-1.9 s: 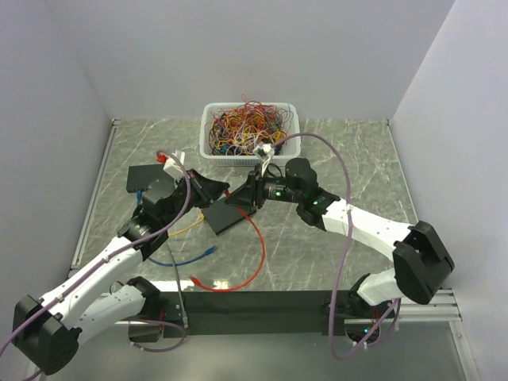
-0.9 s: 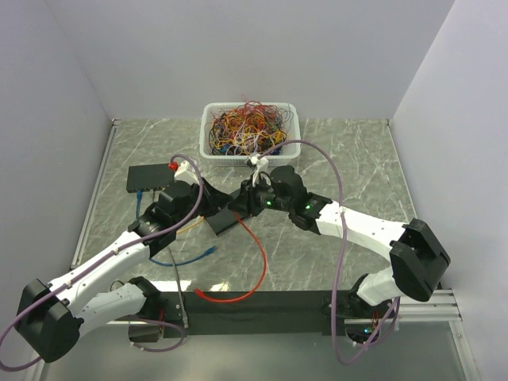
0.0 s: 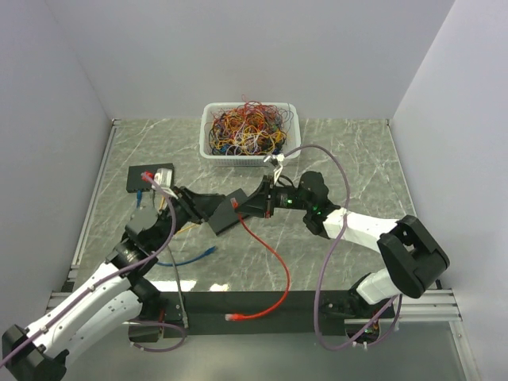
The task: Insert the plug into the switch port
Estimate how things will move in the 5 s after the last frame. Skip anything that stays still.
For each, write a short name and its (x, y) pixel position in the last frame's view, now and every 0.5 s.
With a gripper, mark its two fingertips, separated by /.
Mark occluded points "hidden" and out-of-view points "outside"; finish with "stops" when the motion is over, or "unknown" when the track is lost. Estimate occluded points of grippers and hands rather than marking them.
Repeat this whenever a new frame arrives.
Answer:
red ethernet cable: (264, 270) (280, 261) (283, 258) (283, 257) (277, 243) (278, 235) (275, 231) (273, 230) (272, 227) stops
robot's left gripper: (219, 195)/(224, 195) (222, 198)/(226, 201) (228, 199)/(231, 202) (233, 202)/(235, 204) (232, 198)/(232, 198) (234, 196)/(234, 196) (234, 196)/(234, 196) (234, 196)/(234, 196) (234, 196)/(234, 196) (234, 196)/(234, 196) (221, 199)/(234, 197)
robot's right gripper: (235, 208)/(235, 208) (235, 209)/(235, 209) (234, 210)/(234, 210) (233, 213)/(233, 213) (233, 202)/(235, 198) (233, 199)/(243, 190) (236, 206)/(244, 198) (235, 213)/(242, 205) (234, 209)/(237, 205) (234, 207)/(235, 206) (235, 211)/(236, 210)

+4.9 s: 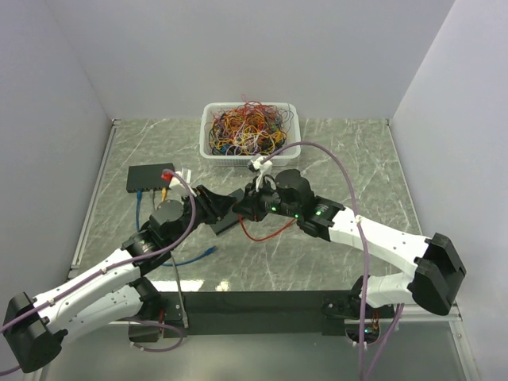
red ethernet cable: (271, 222) (281, 227) (279, 228) (278, 232) (276, 232) (275, 230) (274, 230) stops
robot's left gripper: (229, 198)/(235, 197) (204, 192)/(218, 186) (208, 192)/(220, 188) (213, 199)/(223, 195) (213, 202)/(222, 198) (211, 205)/(220, 200) stops
robot's right gripper: (234, 208)/(235, 207) (242, 226)/(243, 225) (239, 235)/(240, 234) (241, 242)/(242, 242) (240, 240)/(241, 240) (236, 238)/(237, 237) stops

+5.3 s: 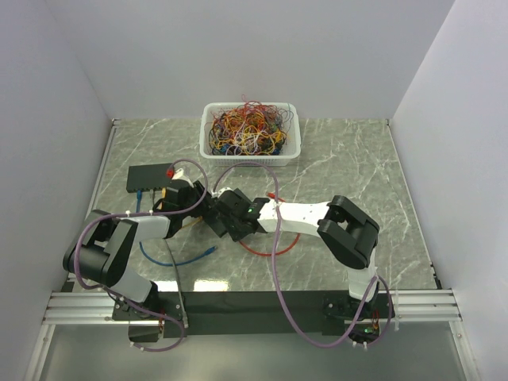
red ethernet cable: (271, 229) (271, 229) (271, 229) (271, 229) (277, 232) (282, 234) (284, 235) (285, 236) (288, 236) (291, 234) (288, 226)
small black network switch: (227, 213) (227, 213) (227, 213) (228, 213) (235, 217) (241, 222) (244, 222) (247, 222) (249, 222) (250, 220) (247, 214)
robot's left gripper: (210, 205)/(218, 201) (211, 205)/(218, 201) (209, 205)/(217, 202) (211, 207)/(218, 204) (219, 214)/(227, 213) (224, 216)/(231, 215) (229, 215)/(235, 216) (229, 215)/(235, 215) (234, 214)/(240, 215) (237, 214)/(243, 216) (248, 220)/(253, 222)
robot's right gripper: (235, 235)/(236, 234) (235, 235)/(236, 235) (235, 236)/(236, 235) (237, 236)/(238, 235) (247, 242)/(248, 241) (251, 244)/(252, 243) (253, 245)/(255, 244) (254, 245)/(255, 244) (257, 244)/(259, 243) (258, 243)/(259, 242) (248, 231)/(249, 230)

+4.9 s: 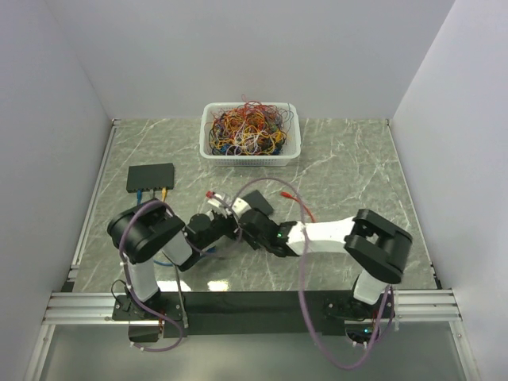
red ethernet cable: (289, 227) (285, 221) (285, 216) stops
robot's left gripper: (248, 218)/(253, 221) (246, 220)/(252, 223) (243, 214)/(254, 215) (239, 209)/(251, 209) (209, 190)/(222, 187) (157, 207)/(173, 197) (141, 209)/(163, 192) (118, 234)/(136, 218) (111, 235)/(130, 219) (109, 235)/(130, 219) unknown
robot's right gripper: (249, 235)/(250, 234) (250, 229)/(251, 229) (252, 222)/(264, 215) (249, 223)/(262, 216) (261, 236)/(274, 229) (259, 261)/(269, 252) (260, 263)/(270, 253) (265, 261)/(275, 252) stops

